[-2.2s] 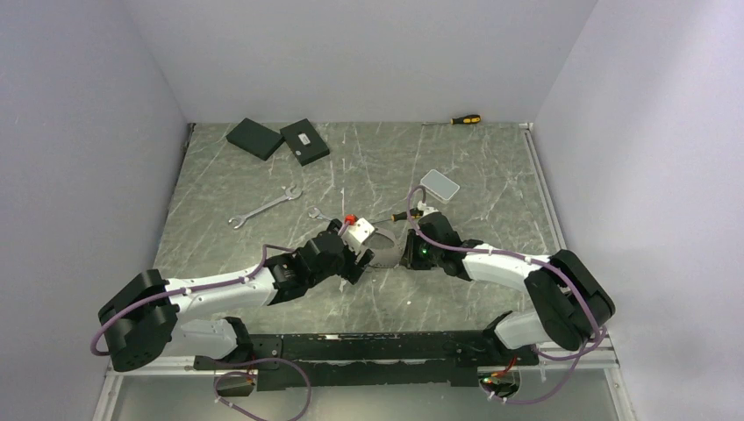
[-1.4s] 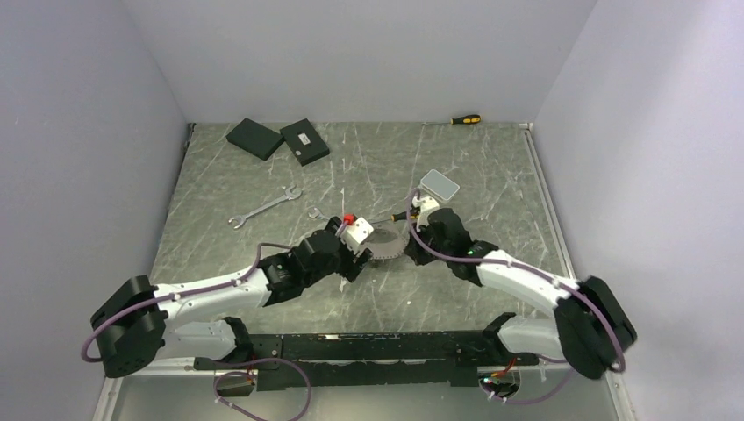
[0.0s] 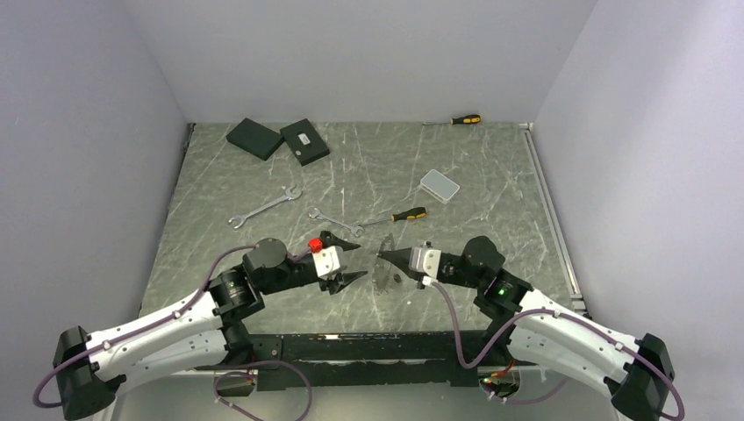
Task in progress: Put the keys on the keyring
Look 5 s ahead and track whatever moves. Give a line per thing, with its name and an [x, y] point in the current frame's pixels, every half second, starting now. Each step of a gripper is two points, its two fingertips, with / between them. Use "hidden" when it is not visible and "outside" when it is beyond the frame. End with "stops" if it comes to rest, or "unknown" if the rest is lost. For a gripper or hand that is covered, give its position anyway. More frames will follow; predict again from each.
large metal keyring disc: [384, 263] [378, 271] [374, 274] [372, 276] [369, 275] [351, 265] [320, 249] [289, 233] [263, 223] [248, 219] [243, 218]
black-headed key: [398, 278] [387, 299] [375, 304] [362, 303] [351, 296] hidden hidden hidden hidden [276, 254] hidden
robot's left gripper: [360, 247]/[367, 270] [369, 249]/[372, 261] [371, 254]/[372, 263] [368, 254]/[370, 264] [370, 260]/[370, 261] [368, 261]/[368, 261] [354, 259]/[354, 259] [302, 226]/[302, 226] [258, 209]/[258, 209] [245, 215]/[245, 215] [240, 215]/[240, 215]
robot's right gripper: [378, 253]/[378, 253] [374, 258]/[374, 257] [373, 258]/[373, 258] [372, 261]/[372, 261] [372, 261]/[372, 261] [368, 268]/[369, 256] [373, 271]/[380, 237] [339, 241]/[352, 220] [320, 283]/[325, 265] [292, 281]/[295, 268] [293, 285]/[297, 275]

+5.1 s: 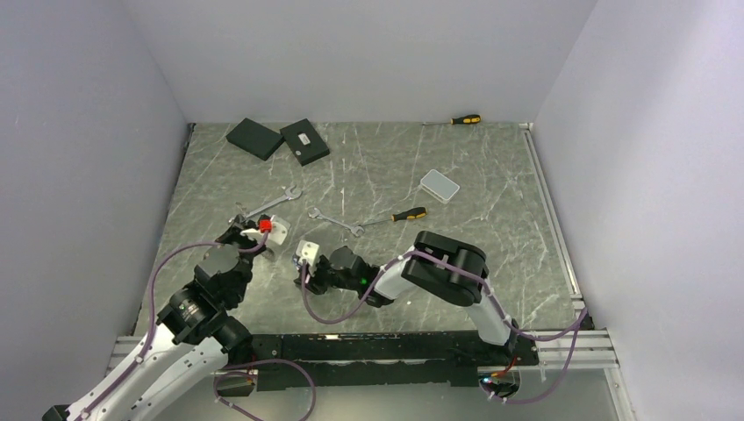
large metal keyring disc: [242, 217] [243, 217] [243, 217] [247, 219] [265, 225] [266, 223] [243, 219] [240, 218] [250, 217] [247, 221] [296, 247]
black-headed key: hidden hidden hidden [269, 252] hidden [289, 258] [267, 258] hidden [278, 256] hidden [316, 277]
robot's left gripper: [240, 215]/[240, 215] [242, 215]/[242, 215] [242, 215]/[242, 215] [243, 215]/[243, 215] [258, 218]/[258, 218] [257, 218]/[257, 218] [242, 216]/[242, 216] [242, 215]/[242, 215] [242, 215]/[242, 215] [247, 215]/[247, 215] [291, 236]/[291, 236]
robot's right gripper: [294, 281]/[298, 271] [297, 276]/[299, 271] [299, 268]/[301, 265] [301, 267]/[301, 267] [312, 260]/[312, 260] [318, 279]/[323, 261] [303, 277]/[309, 260] [307, 267]/[311, 257] [314, 262]/[314, 261] [321, 262]/[321, 262] [332, 249]/[332, 249]

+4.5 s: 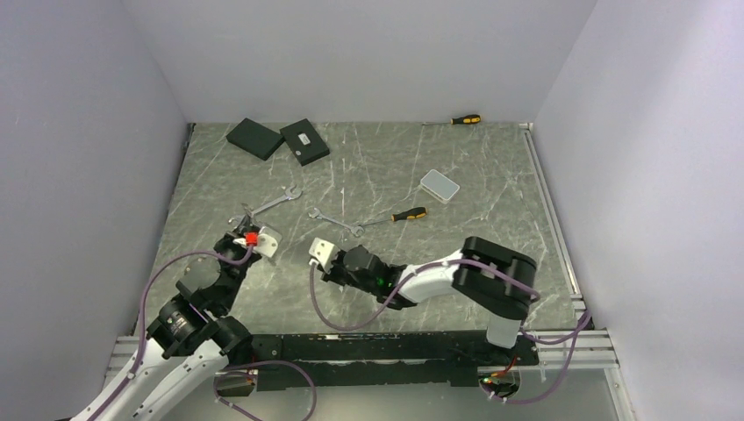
large metal keyring disc: [246, 221] [300, 250] [328, 270] [349, 288] [351, 290] [350, 292] [349, 293] [349, 294] [350, 295] [360, 298] [369, 302]
black-headed key: hidden [316, 277] [332, 289] [352, 304] [360, 308] [359, 310] [358, 309] [360, 310] [360, 310] [363, 311] [371, 315]
robot's left gripper: [249, 216]/[249, 216] [295, 239]/[295, 239] [332, 267]/[332, 267] [347, 270]/[347, 270] [350, 271]/[350, 271] [350, 273]/[350, 273] [350, 272]/[350, 272] [350, 272]/[350, 272] [350, 272]/[350, 272] [350, 268]/[350, 268] [352, 262]/[352, 262]
robot's right gripper: [321, 261]/[321, 261] [334, 249]/[334, 248] [357, 251]/[357, 251] [363, 256]/[363, 256] [359, 267]/[359, 267] [354, 264]/[354, 264] [352, 266]/[352, 265] [353, 269]/[353, 269] [354, 271]/[354, 271] [360, 274]/[360, 274] [365, 278]/[365, 277]

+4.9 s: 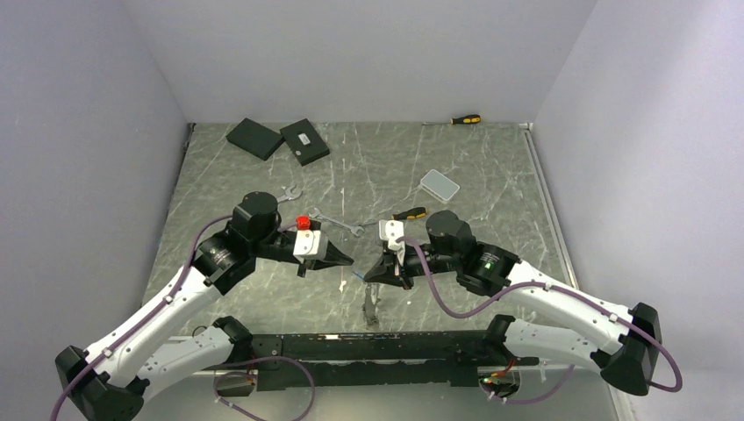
robot's left gripper: [352, 262]/[352, 262] [347, 268]/[346, 275] [352, 268]/[351, 278] [357, 267]/[357, 274] [355, 270]/[354, 275] [359, 269]/[358, 274] [361, 271]/[360, 277] stops

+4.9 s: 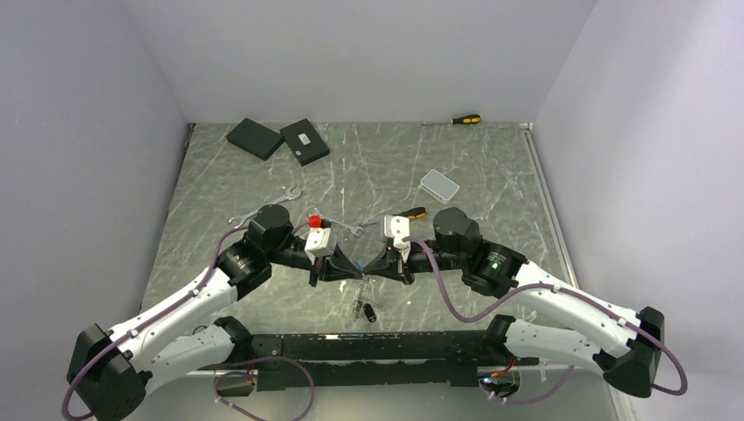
large metal keyring disc: [360, 297] [360, 292] [364, 286] [363, 286] [361, 287] [359, 284] [361, 261] [362, 239] [361, 228] stops
black-headed key: [369, 312] [367, 311] [365, 308] [365, 308] [359, 305] [353, 302] hidden hidden hidden hidden [336, 261]
key with blue tag: [360, 268] [367, 270] [366, 277] [365, 279] [365, 278] [365, 274] [369, 253] [372, 233] [368, 225] [360, 229] [359, 230]
robot's left gripper: [362, 275]/[362, 275] [361, 273]/[361, 273] [362, 269]/[362, 269] [362, 268]/[362, 268] [362, 266]/[362, 266] [362, 265]/[362, 265] [357, 246]/[358, 276] [358, 239]/[364, 263] [365, 232]/[377, 257] [359, 218]/[374, 242] [366, 228]/[366, 228]
robot's right gripper: [364, 269]/[364, 269] [370, 274]/[370, 274] [372, 282]/[373, 272] [368, 273]/[370, 263] [363, 268]/[363, 265] [365, 267]/[365, 267] [365, 247]/[365, 247] [373, 212]/[374, 212] [369, 213]/[369, 213] [366, 216]/[366, 216] [364, 223]/[364, 223]

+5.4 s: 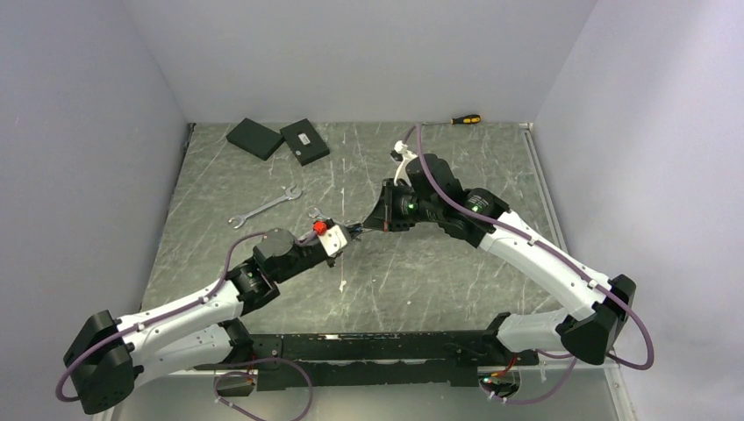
large metal keyring disc: [355, 233] [355, 231] [355, 234] [388, 240] [370, 234] [365, 233] [373, 232] [384, 228] [389, 226] [385, 220] [364, 230]
black-headed key: [331, 262] [331, 262] [344, 253] [389, 255] hidden hidden [376, 254] [385, 254] hidden [385, 229] [369, 257]
key with blue tag: [356, 231] [359, 229] hidden [391, 243] [375, 233] [376, 228] [382, 226] [383, 223] [380, 218] [379, 215] hidden
robot's left gripper: [360, 229]/[360, 229] [359, 228]/[359, 228] [356, 234]/[356, 234] [349, 231]/[350, 235] [343, 236]/[352, 261] [357, 231]/[369, 256] [359, 223]/[369, 246] [375, 227]/[387, 248] [373, 210]/[389, 226] [385, 214]/[385, 214] [369, 218]/[369, 218]
robot's right gripper: [366, 223]/[367, 223] [372, 231]/[372, 231] [374, 237]/[375, 236] [384, 235]/[384, 235] [379, 226]/[379, 226] [374, 221]/[374, 221] [379, 213]/[379, 213] [381, 209]/[381, 209] [379, 209]/[379, 209] [381, 205]/[381, 205] [386, 202]/[402, 202]

